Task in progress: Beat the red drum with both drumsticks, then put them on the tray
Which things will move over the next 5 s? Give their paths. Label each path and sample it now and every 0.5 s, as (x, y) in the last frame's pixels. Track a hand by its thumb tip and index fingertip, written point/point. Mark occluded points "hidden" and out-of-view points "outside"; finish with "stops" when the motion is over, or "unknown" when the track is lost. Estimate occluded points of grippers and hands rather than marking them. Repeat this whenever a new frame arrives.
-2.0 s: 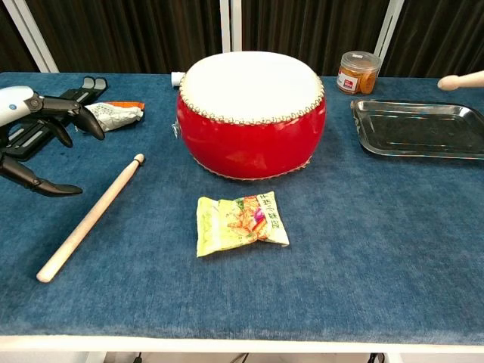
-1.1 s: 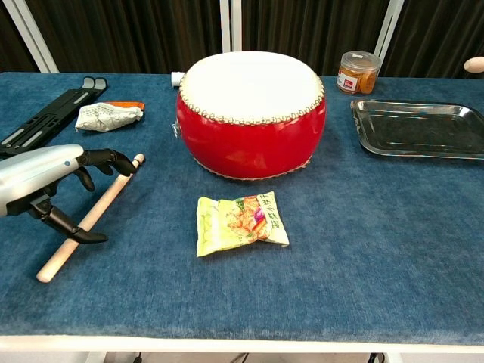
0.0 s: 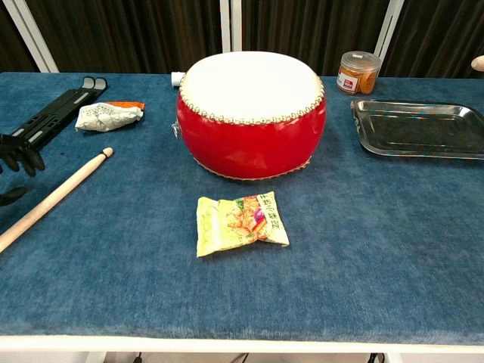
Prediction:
wooden drumstick with black band: (48, 203) (48, 203) (56, 207) (65, 214) (62, 211) (38, 197) (42, 210) (42, 209) (40, 205) (42, 175) (25, 142)
left robot hand: (27, 189)/(42, 169) (60, 188)/(67, 169) (68, 191)/(77, 181) (94, 209)/(90, 185) (88, 200)/(80, 191) (48, 203)/(54, 195) (51, 212)/(76, 180) (59, 212)/(71, 194) (60, 214)/(65, 205) (57, 177)/(60, 162) (12, 133)/(26, 114)

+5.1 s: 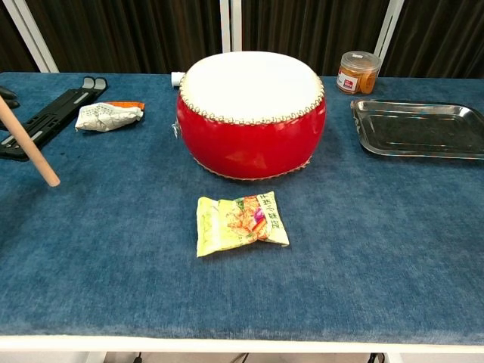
wooden drumstick with black band: (20, 136) (16, 158) (14, 166) (18, 148) (21, 138) (15, 136) (19, 126) (38, 97) (104, 29) (171, 31) (173, 60)
plain wooden drumstick: hidden hidden hidden hidden hidden hidden hidden (473, 69) (424, 34) (354, 36) (369, 41)
left robot hand: (1, 125)/(18, 105) (1, 134)/(21, 104) (13, 141)/(29, 117) (65, 136)/(50, 129) (80, 155)/(45, 148) (62, 156)/(39, 148) (39, 152)/(39, 136) (41, 110)/(36, 90) (88, 43)/(100, 25) (150, 45)/(162, 27) (157, 76)/(172, 58)
right robot hand: outside outside outside outside outside outside outside outside (452, 56)/(436, 34) (383, 50)/(363, 32) (398, 51)/(380, 35)

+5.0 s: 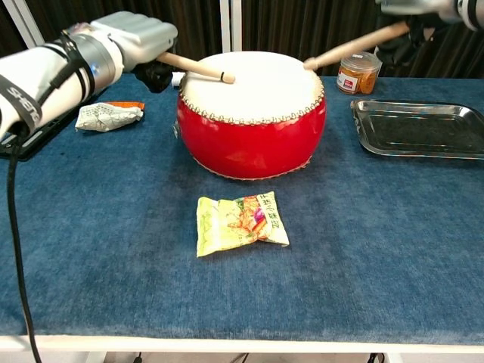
wooden drumstick with black band: (173, 60) (174, 36) (175, 61) (175, 42) (166, 31) (139, 6) (113, 8) (110, 2) (129, 0) (175, 6) (208, 12)
plain wooden drumstick: (369, 41) (351, 59) (348, 24) (342, 58) (365, 53) (454, 28) (456, 92) (443, 110) (423, 116) (420, 107) (423, 112)
left robot hand: (157, 76)/(172, 58) (154, 52)/(167, 36) (159, 75)/(173, 60) (155, 55)/(169, 39) (145, 46)/(158, 29) (118, 25)/(132, 8) (94, 27)/(107, 9) (83, 20)/(98, 4) (91, 16)/(107, 2) (149, 26)/(163, 8) (184, 33)/(196, 14)
right robot hand: (398, 51)/(380, 35) (379, 70)/(361, 52) (375, 38)/(357, 20) (369, 69)/(351, 51) (392, 67)/(376, 49) (482, 47)/(471, 30) (479, 109)/(469, 87) (442, 134)/(436, 113) (449, 128)/(431, 82) (412, 62)/(405, 25) (336, 24)/(342, 5)

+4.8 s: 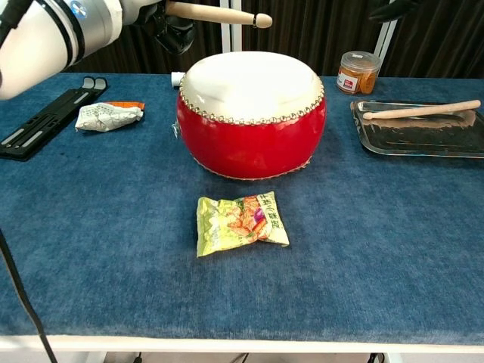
wooden drumstick with black band: (203, 13) (216, 11) (224, 11) (228, 8) (231, 3) (247, 6) (299, 20) (410, 31) hidden (476, 107) (443, 111)
left robot hand: (178, 34)/(190, 14) (191, 32)/(204, 13) (198, 30)/(212, 12) (201, 28)/(215, 10) (202, 42)/(211, 17) (192, 60)/(183, 20) (163, 58)/(141, 14) (127, 60)/(113, 11) (106, 72)/(100, 17) (93, 81)/(87, 28) (75, 86)/(70, 32)
right robot hand: (369, 18)/(371, 0) (287, 33)/(298, 11) (261, 26)/(295, 15) (244, 17)/(280, 14) (248, 9)/(277, 11) (276, 8)/(307, 10) (342, 4)/(361, 6) outside outside outside (417, 102)/(407, 85)

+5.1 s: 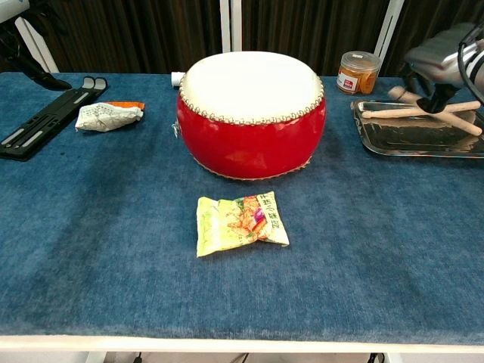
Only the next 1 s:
wooden drumstick with black band: (436, 111) (411, 127) (411, 127)
left robot hand: (72, 87)/(67, 33) (23, 73)/(18, 14) outside
right robot hand: (417, 102)/(407, 85) (430, 104)/(420, 87) outside

